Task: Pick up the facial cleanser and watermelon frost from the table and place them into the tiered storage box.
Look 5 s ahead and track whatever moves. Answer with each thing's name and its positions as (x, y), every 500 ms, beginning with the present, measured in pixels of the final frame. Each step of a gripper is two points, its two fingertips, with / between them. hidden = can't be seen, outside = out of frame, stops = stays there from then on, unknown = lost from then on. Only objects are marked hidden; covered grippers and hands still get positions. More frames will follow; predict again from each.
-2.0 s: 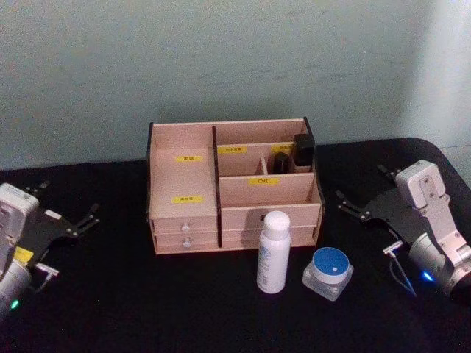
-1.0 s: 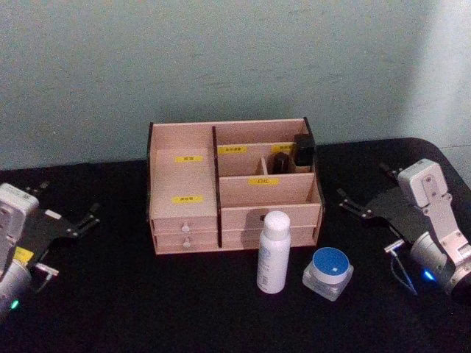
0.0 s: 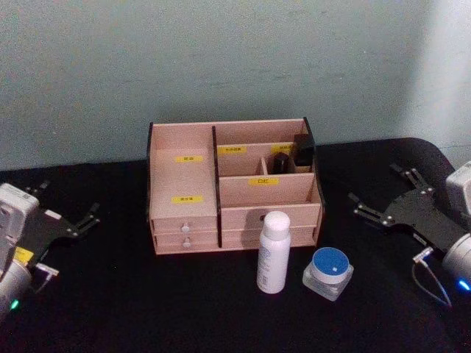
robot's right gripper: (353, 195)/(393, 167) (334, 224)/(367, 188) (314, 252)/(339, 211) (295, 268)/(317, 226) (282, 271)/(301, 231) (273, 270)/(292, 230) (266, 266)/(285, 227) (261, 264)/(279, 225) (259, 264)/(277, 226) (260, 262)/(276, 227) (262, 255)/(273, 233)

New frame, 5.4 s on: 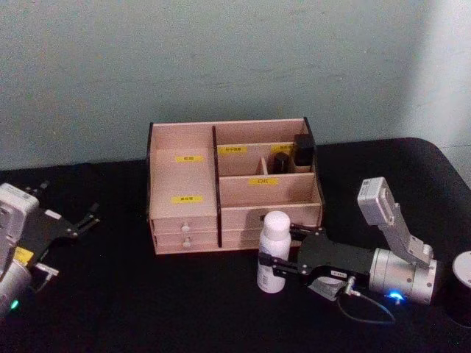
white spray bottle: (274, 252) (274, 244) (274, 202) (271, 163) (266, 132) (259, 133) (252, 134) (247, 137) (245, 144) stops
robot's right gripper: (262, 255)/(273, 233) (262, 250)/(272, 227) (263, 207)/(274, 185) (262, 154)/(276, 134) (254, 132)/(269, 114) (243, 126)/(258, 109) (237, 129)/(252, 113) (234, 139)/(248, 123) (233, 147)/(247, 132) stops

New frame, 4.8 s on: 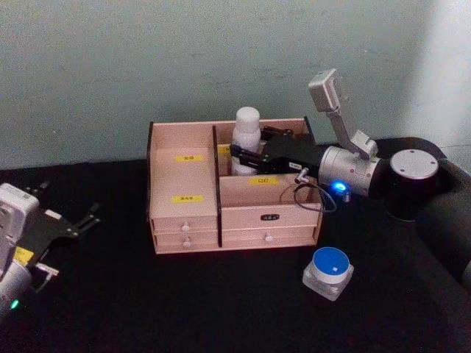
robot's right gripper: (233, 147)/(248, 132) (229, 153)/(253, 127) (230, 151)/(254, 125) (244, 147)/(270, 118) (278, 174)/(302, 141) (308, 217)/(330, 180) (319, 248)/(340, 213) (318, 262)/(339, 230) (317, 270)/(337, 238) (317, 276)/(337, 243) (318, 280)/(337, 248)

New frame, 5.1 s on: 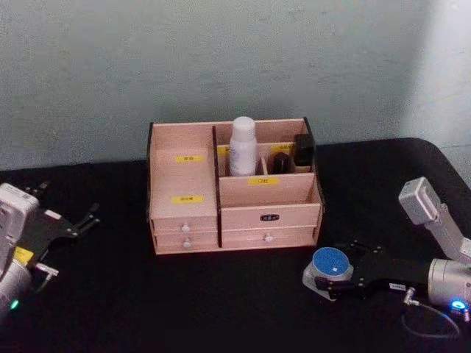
clear jar with blue lid: (328, 274) (328, 274) (328, 274) (327, 275) (326, 275) (323, 278) (312, 271) (289, 254) (260, 234) (241, 221) (222, 208)
robot's right gripper: (318, 281)/(337, 248) (318, 283)/(337, 250) (318, 283)/(337, 250) (319, 281)/(336, 252) (320, 278)/(333, 254) (318, 280)/(331, 256) (311, 277)/(322, 250) (286, 260)/(296, 230) (258, 240)/(267, 210) (236, 224)/(246, 194) (216, 212)/(226, 183)

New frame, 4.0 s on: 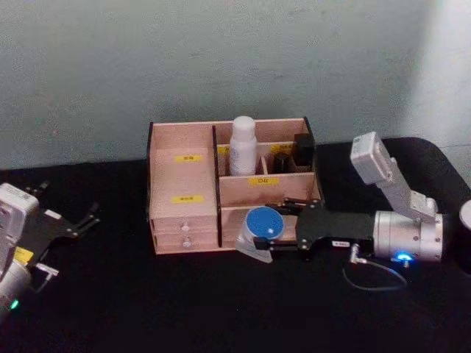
clear jar with blue lid: (260, 234) (241, 221) (222, 208) (205, 196) (197, 189) (191, 183) (188, 178) stops
robot's right gripper: (258, 240)/(267, 210) (236, 224)/(246, 194) (216, 212)/(226, 183) (202, 201)/(212, 173) (193, 193)/(204, 166) (185, 186)/(197, 161) (181, 182)/(193, 158) (180, 179)/(193, 156) (180, 178)/(193, 156) (180, 179)/(193, 156) (179, 183)/(196, 152)

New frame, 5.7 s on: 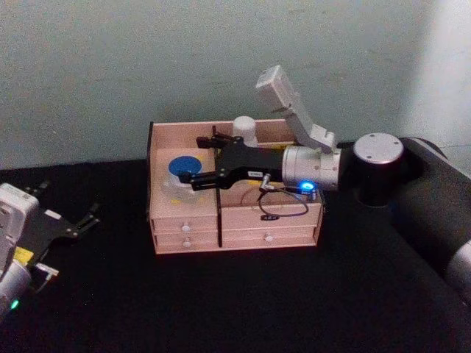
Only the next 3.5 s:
robot's right gripper: (181, 175)/(199, 142) (208, 170)/(226, 133) (231, 163)/(254, 130) (301, 118)/(337, 91) (399, 109)/(450, 91) (374, 165)/(418, 149) stops

